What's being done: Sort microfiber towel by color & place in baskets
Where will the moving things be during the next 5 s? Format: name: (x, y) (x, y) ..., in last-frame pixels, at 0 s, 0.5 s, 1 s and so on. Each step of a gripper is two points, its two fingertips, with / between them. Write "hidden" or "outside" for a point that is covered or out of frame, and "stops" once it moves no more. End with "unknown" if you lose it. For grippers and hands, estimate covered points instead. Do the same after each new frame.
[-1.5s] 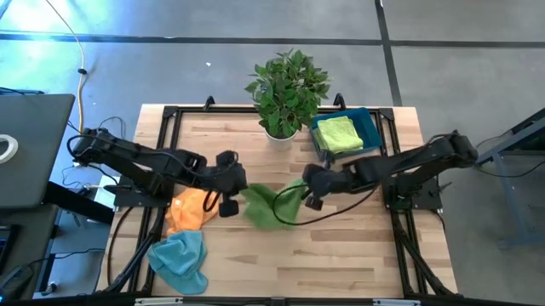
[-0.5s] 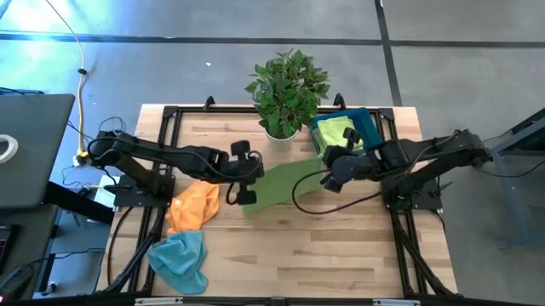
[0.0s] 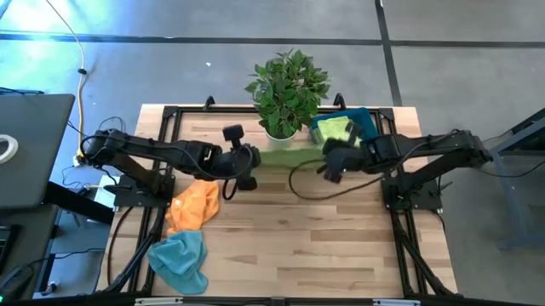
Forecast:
green microfiber towel: (290, 158) (286, 178) (282, 197) (279, 209) (280, 210) (280, 210) (281, 211) (283, 211) (287, 213) stops
robot's left gripper: (258, 151)/(258, 151) (257, 220)/(257, 220) (261, 244)/(261, 246) (264, 246)/(264, 252) (270, 223)/(271, 228) (260, 218)/(261, 223) (247, 242)/(248, 247) (223, 252)/(223, 257) (244, 240)/(245, 245) (246, 240)/(246, 246) (243, 244)/(241, 254)
robot's right gripper: (327, 148)/(327, 148) (322, 208)/(322, 208) (325, 232)/(325, 232) (334, 242)/(334, 235) (313, 202)/(315, 195) (316, 200)/(319, 194) (317, 200)/(320, 194) (318, 201)/(321, 195) (326, 210)/(328, 203) (334, 231)/(335, 224) (342, 254)/(340, 245)

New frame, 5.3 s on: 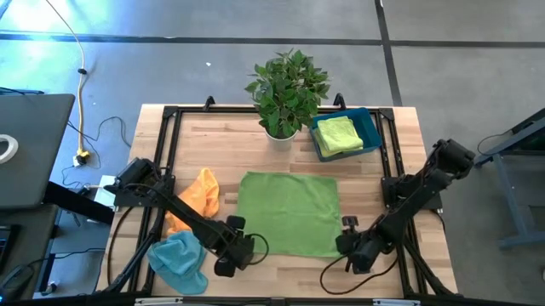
robot's left gripper: (239, 244)/(237, 253) (234, 242)/(233, 251) (234, 246)/(234, 247) (235, 247)/(235, 248) (236, 247)/(236, 247) (235, 254)/(235, 255) (241, 269)/(241, 270) (235, 245)/(235, 245) (235, 229)/(235, 229) (238, 208)/(238, 208) (238, 201)/(238, 201)
robot's right gripper: (342, 253)/(340, 245) (335, 257)/(333, 249) (337, 262)/(335, 254) (336, 260)/(335, 252) (336, 262)/(335, 253) (338, 258)/(337, 258) (344, 261)/(344, 261) (336, 228)/(336, 228) (332, 206)/(332, 206) (326, 190)/(326, 190) (325, 184)/(325, 184)

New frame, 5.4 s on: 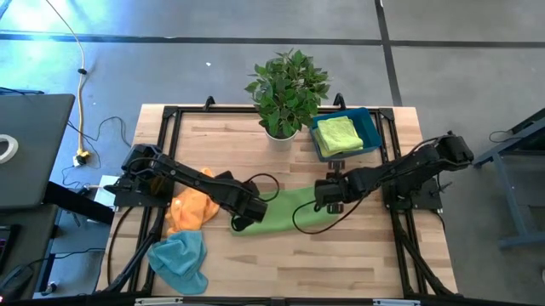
green microfiber towel: (284, 211) (284, 211) (284, 211) (285, 210) (286, 209) (288, 209) (295, 207) (306, 207) (318, 207) (310, 207) (306, 207)
robot's left gripper: (233, 198)/(236, 203) (240, 211)/(241, 220) (237, 218)/(238, 225) (235, 221)/(235, 228) (238, 215)/(239, 222) (238, 214)/(239, 221) (244, 211)/(246, 217) (249, 203)/(251, 210) (248, 199)/(250, 206) stops
robot's right gripper: (326, 187)/(326, 181) (338, 199)/(340, 192) (336, 204)/(340, 200) (333, 204)/(341, 200) (327, 206)/(335, 203) (330, 203)/(333, 202) (337, 202)/(337, 202) (370, 198)/(370, 198) (348, 198)/(348, 198) (307, 199)/(307, 199) (295, 199)/(295, 199)

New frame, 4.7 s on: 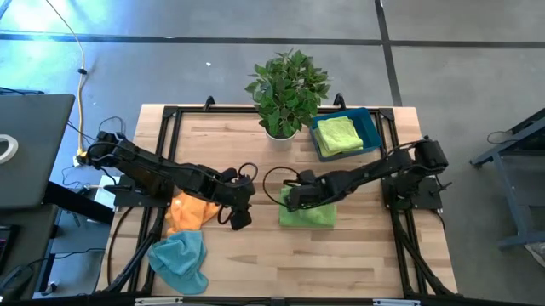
green microfiber towel: (308, 207) (305, 207) (301, 207) (301, 207) (301, 207) (303, 206) (306, 204) (318, 198) (345, 150) (339, 135) (334, 120)
robot's left gripper: (248, 199)/(250, 206) (248, 199)/(250, 206) (248, 199)/(250, 206) (249, 199)/(250, 206) (249, 199)/(250, 206) (249, 198)/(251, 205) (249, 198)/(251, 205) (250, 197)/(251, 204) (252, 185)/(254, 192) (252, 173)/(255, 179) (252, 174)/(255, 180)
robot's right gripper: (299, 199)/(299, 199) (293, 199)/(293, 199) (289, 213)/(293, 208) (298, 225)/(299, 217) (298, 229)/(298, 221) (297, 225)/(297, 220) (303, 219)/(303, 219) (319, 196)/(319, 196) (351, 141)/(351, 141) (359, 109)/(359, 109) (347, 91)/(347, 91)

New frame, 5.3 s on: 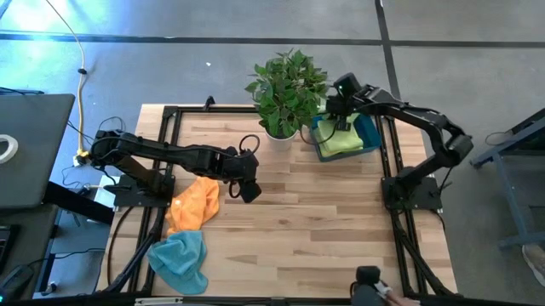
green microfiber towel: (330, 110) (331, 120) (334, 130) (335, 133) (336, 136) stops
robot's right gripper: (336, 108)/(336, 108) (342, 133)/(342, 133) (341, 140)/(341, 140) (352, 146)/(353, 139) (340, 142)/(342, 136) (346, 144)/(345, 137) (351, 152)/(350, 145) (337, 150)/(337, 144) (338, 154)/(339, 149) (334, 149)/(334, 149) (329, 154)/(329, 153)

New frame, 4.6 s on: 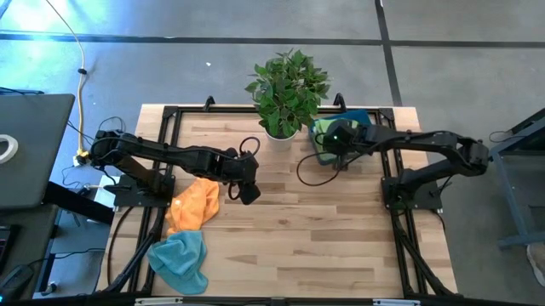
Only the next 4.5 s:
orange microfiber towel: (192, 205) (192, 205) (192, 205) (192, 205) (192, 205) (204, 206) (260, 220) (279, 208) (271, 206) (270, 206)
blue microfiber towel: (180, 260) (180, 260) (180, 260) (180, 260) (180, 260) (182, 261) (191, 258) (197, 256) stops
robot's left gripper: (251, 175)/(255, 181) (251, 176)/(255, 182) (251, 176)/(255, 182) (225, 199)/(227, 206) (200, 204)/(204, 210) (205, 207)/(206, 208) (266, 215)/(266, 215) (265, 196)/(265, 196) (259, 190)/(262, 197) (256, 198)/(259, 206)
robot's right gripper: (331, 146)/(331, 146) (329, 154)/(329, 154) (331, 152)/(333, 145) (322, 179)/(324, 171) (318, 195)/(322, 188) (318, 199)/(322, 191) (319, 192)/(322, 184) (318, 192)/(322, 184) (313, 199)/(318, 192) (297, 208)/(302, 203)

